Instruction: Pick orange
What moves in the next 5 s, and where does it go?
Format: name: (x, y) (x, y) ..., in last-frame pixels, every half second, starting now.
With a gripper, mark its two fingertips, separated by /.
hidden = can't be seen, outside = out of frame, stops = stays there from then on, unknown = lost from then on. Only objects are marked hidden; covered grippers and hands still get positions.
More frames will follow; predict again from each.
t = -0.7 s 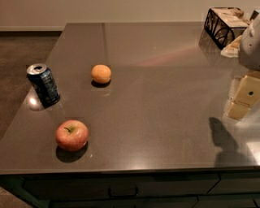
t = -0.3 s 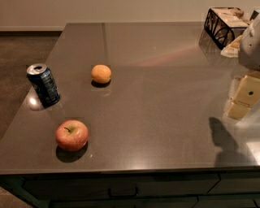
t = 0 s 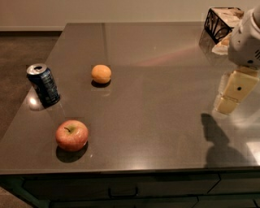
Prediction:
orange: (101, 74) (101, 74) (101, 74) (101, 74) (101, 74) (101, 74) (101, 74) (102, 74) (103, 72) (103, 65) (104, 55)
robot gripper: (219, 116)/(222, 90) (187, 106)/(190, 83) (156, 99)/(158, 78) (129, 93)/(131, 74) (108, 90)/(113, 72) (97, 90)/(102, 71) (89, 91)/(96, 70) (93, 86)/(98, 70) (97, 80)/(101, 70) (98, 72)/(102, 63) (100, 63)/(102, 53)

